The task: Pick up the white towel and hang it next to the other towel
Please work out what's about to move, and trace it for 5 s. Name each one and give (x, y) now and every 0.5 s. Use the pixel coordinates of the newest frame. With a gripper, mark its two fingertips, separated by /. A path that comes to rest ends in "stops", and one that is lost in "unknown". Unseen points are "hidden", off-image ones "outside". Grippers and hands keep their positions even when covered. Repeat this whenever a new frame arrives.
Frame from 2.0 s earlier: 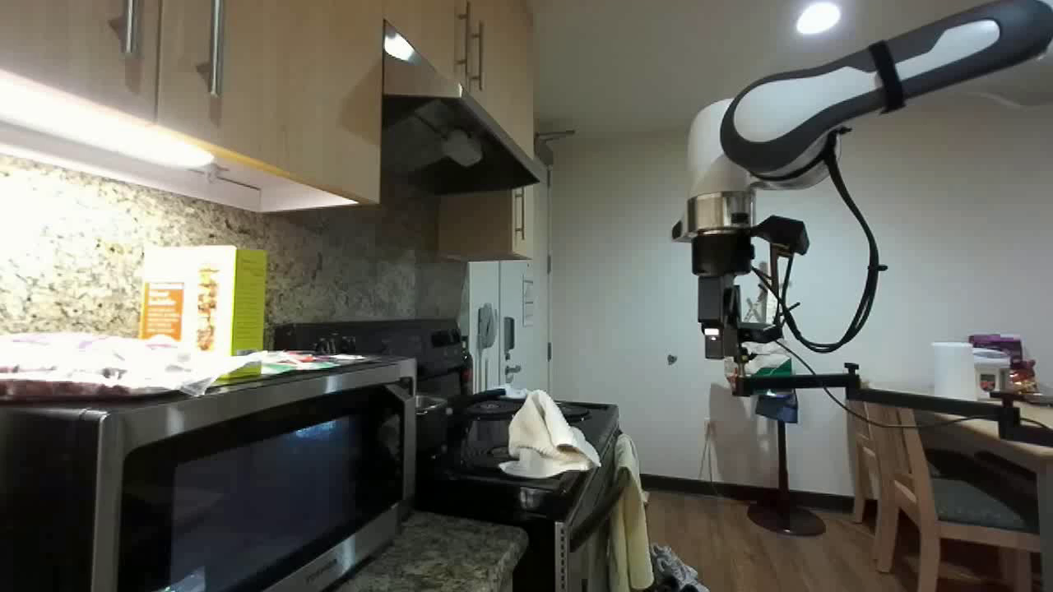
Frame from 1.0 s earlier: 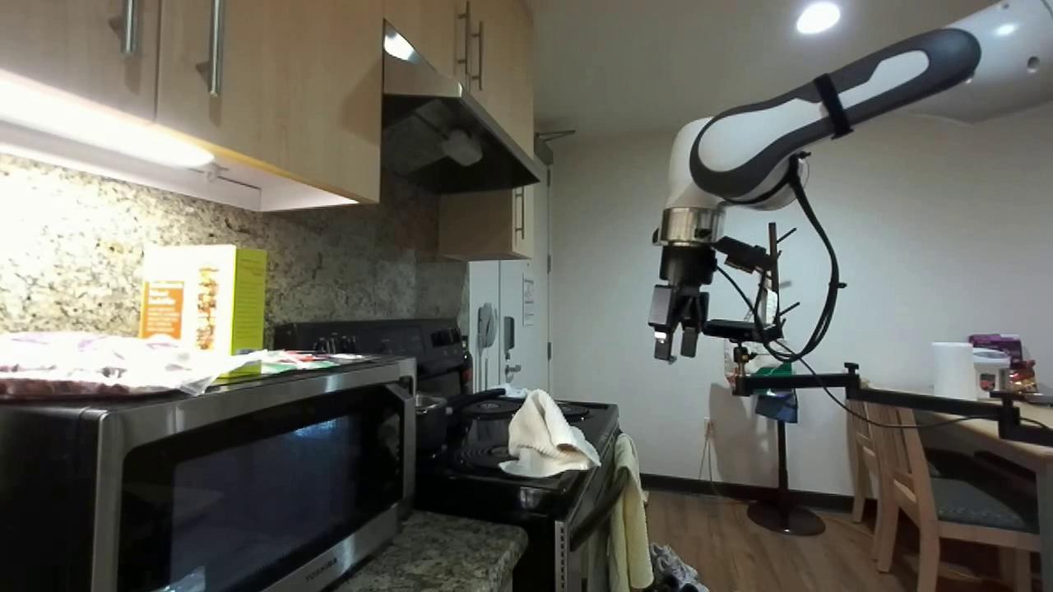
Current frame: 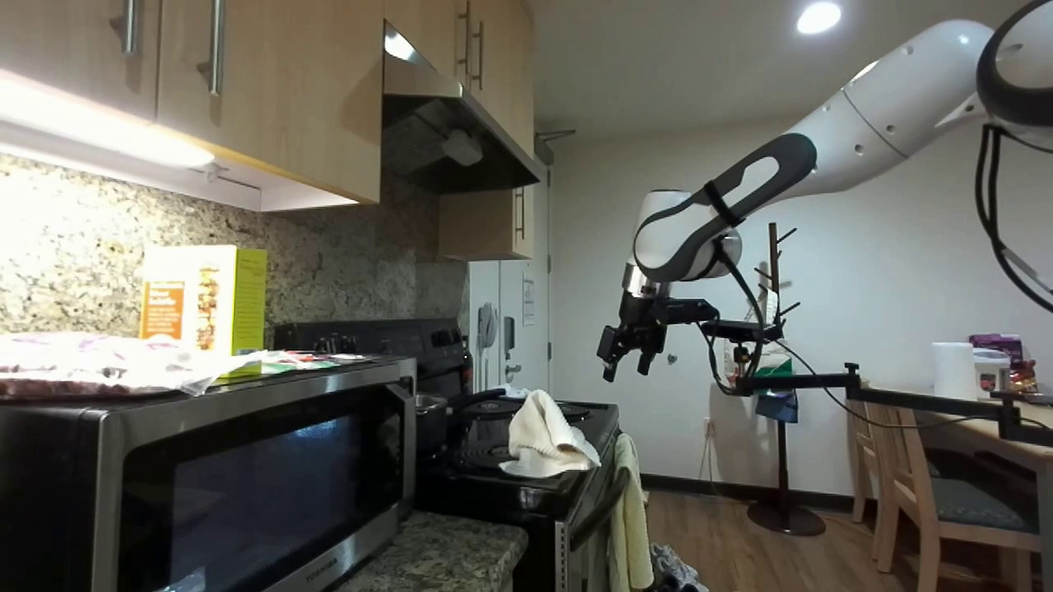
white towel: (546, 441) (546, 441) (546, 441) (546, 441) (546, 441) (546, 441) (548, 436) (551, 423) (566, 407) (583, 396) (596, 389)
gripper: (641, 374)/(609, 380) (633, 392)/(600, 397) (617, 420)/(586, 426) (599, 430)/(572, 437) (580, 431)/(554, 437) (569, 441)/(552, 445) (564, 431)/(559, 432) (567, 376)/(564, 376) (587, 323)/(585, 323) (597, 313)/(594, 312) (609, 301)/(607, 301)

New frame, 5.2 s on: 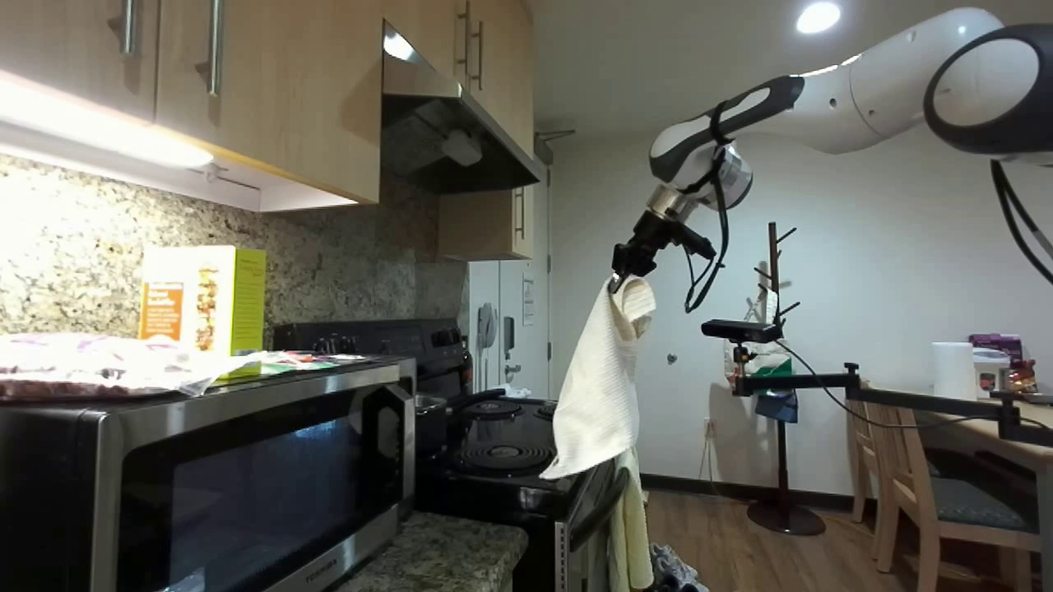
white towel: (601, 386) (610, 383) (610, 388) (612, 400) (613, 411) (606, 413) (587, 414) stops
gripper: (614, 293)/(612, 292) (622, 288)/(620, 287) (623, 296)/(622, 295) (632, 316)/(632, 316) (634, 330)/(634, 330) (626, 332)/(626, 332) (601, 342)/(601, 343) (596, 338)/(596, 339) (600, 337)/(599, 338) (608, 345)/(608, 346) (614, 347)/(614, 348)

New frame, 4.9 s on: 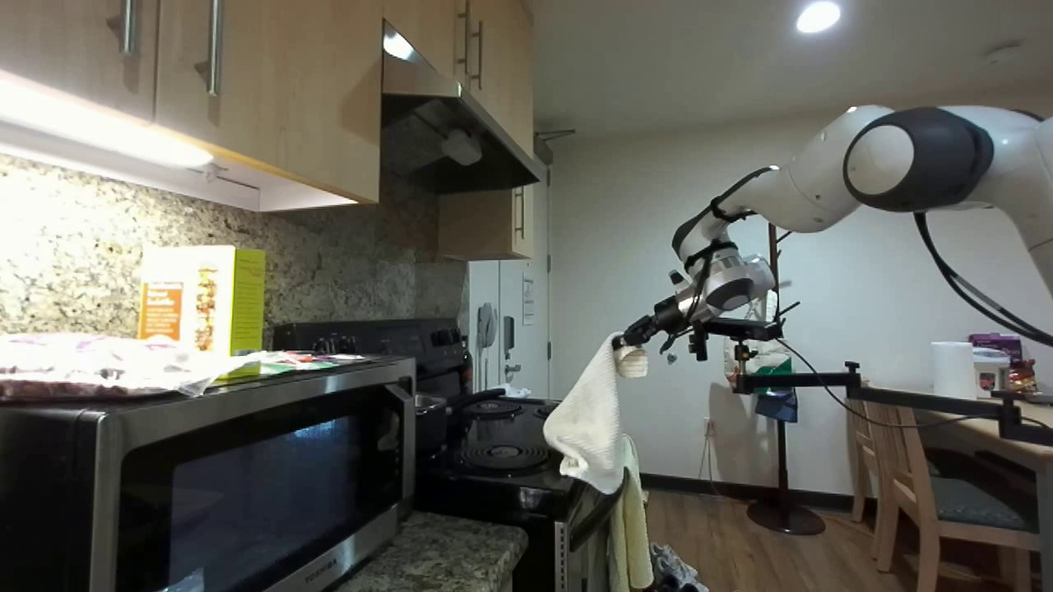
white towel: (589, 418) (591, 421) (591, 414) (596, 411) (602, 409) (601, 409) (596, 413) (622, 424) (649, 435) (662, 433) (660, 418)
gripper: (612, 345)/(612, 346) (615, 350)/(614, 351) (610, 342)/(609, 344) (613, 322)/(613, 323) (612, 326)/(611, 328) (594, 323)/(594, 324) (581, 326)/(580, 328) (603, 328)/(603, 331) (631, 339)/(633, 340) (649, 305)/(651, 306) (654, 304)/(656, 305)

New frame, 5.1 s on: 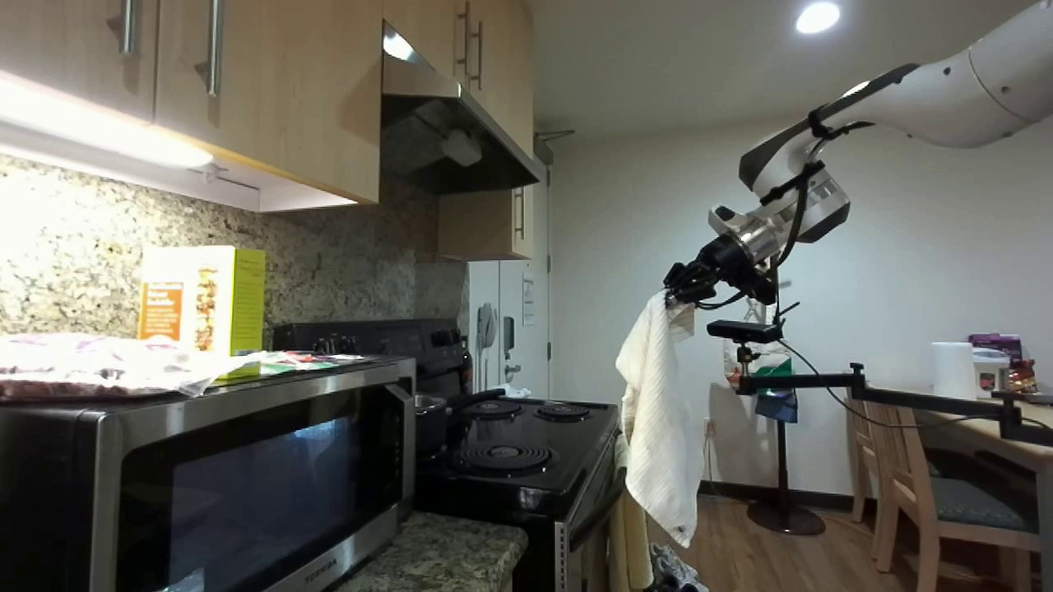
white towel: (660, 416) (645, 464) (656, 470) (676, 476) (673, 512) (668, 531) (661, 539) (656, 542) (670, 555) (673, 567) (687, 580)
gripper: (652, 307)/(654, 309) (642, 345)/(644, 347) (654, 348)/(655, 351) (668, 364)/(668, 367) (668, 384)/(668, 387) (682, 426)/(683, 429) (669, 434)/(670, 437) (657, 438)/(659, 441) (675, 462)/(676, 466) (674, 489)/(674, 492) (689, 527)/(688, 530)

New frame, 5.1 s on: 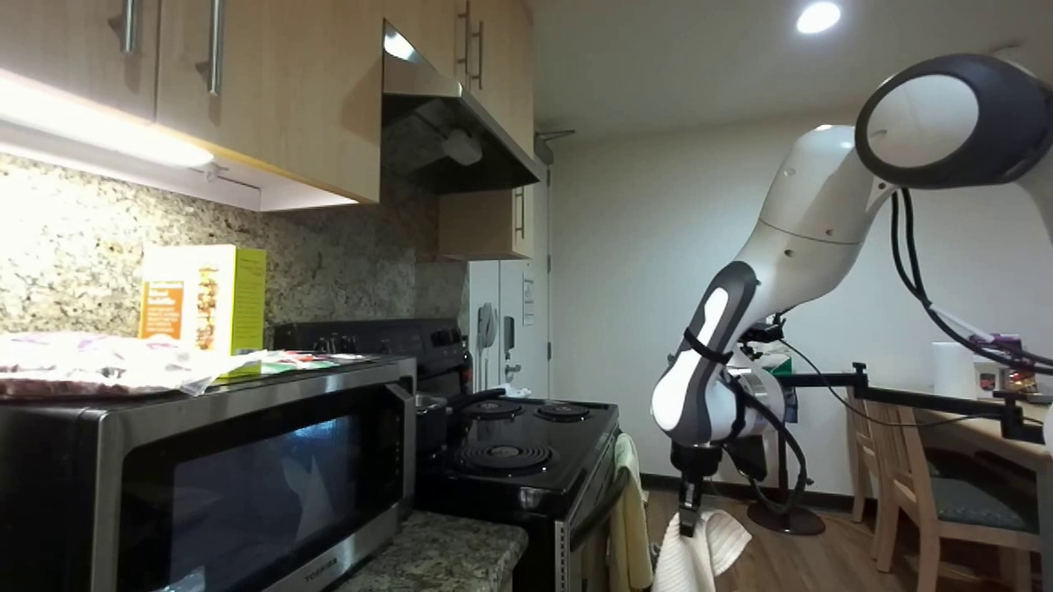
white towel: (689, 582) (657, 565) (625, 548) (615, 515) (609, 480) (598, 471) (592, 470) stops
gripper: (687, 531)/(687, 534) (673, 531)/(671, 533) (619, 496)/(617, 498) (580, 423)/(577, 424) (572, 386)/(569, 387) (535, 405)/(532, 406) (522, 422)/(513, 423) (532, 422)/(506, 422) (551, 414)/(520, 416) (614, 447)/(588, 453) (656, 488)/(638, 501)

